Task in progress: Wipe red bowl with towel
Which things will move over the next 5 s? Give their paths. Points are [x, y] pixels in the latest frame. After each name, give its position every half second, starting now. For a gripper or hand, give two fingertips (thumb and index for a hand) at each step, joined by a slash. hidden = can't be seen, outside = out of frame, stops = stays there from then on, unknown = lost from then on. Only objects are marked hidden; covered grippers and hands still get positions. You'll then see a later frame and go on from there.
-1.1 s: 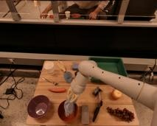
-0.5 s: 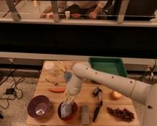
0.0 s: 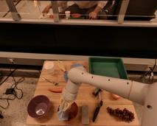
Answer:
light blue towel: [63, 114] [66, 114] [69, 110] [65, 110] [64, 113] [71, 112] [68, 111] [65, 111] [63, 113] [67, 113] [68, 114]
human hand on the left: [47, 14]/[43, 16] [51, 15]/[48, 15] [52, 15]/[49, 16] outside [63, 17]/[60, 18] [49, 17]/[45, 17] [51, 16]/[49, 16] [53, 15]/[51, 16] outside outside outside
human hand on the right: [89, 17]/[90, 19] [89, 17]/[90, 19] [89, 17]/[90, 19] [89, 16]/[90, 19] [90, 16]/[91, 18] [90, 16]/[91, 18] [90, 16]/[90, 19] [89, 17]/[90, 19] [91, 16]/[92, 18] [99, 11]/[102, 13] [104, 7]/[106, 9]
robot's right gripper: [64, 110]/[62, 109] [68, 109]/[67, 108] [70, 103]/[69, 102] [64, 104]/[62, 103] [63, 109]/[62, 108] [72, 106]/[71, 105] [71, 104]/[69, 103] [63, 105]/[62, 104] [64, 107]/[63, 106] [69, 107]/[68, 106] [69, 108]/[68, 107]

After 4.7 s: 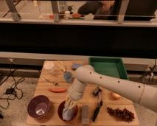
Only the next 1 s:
human hand on the right: [103, 8]/[106, 11] [104, 7]/[107, 9] [105, 5]/[108, 7]
robot's right gripper: [69, 108]/[68, 106] [70, 109]/[67, 106] [75, 113]/[62, 102]

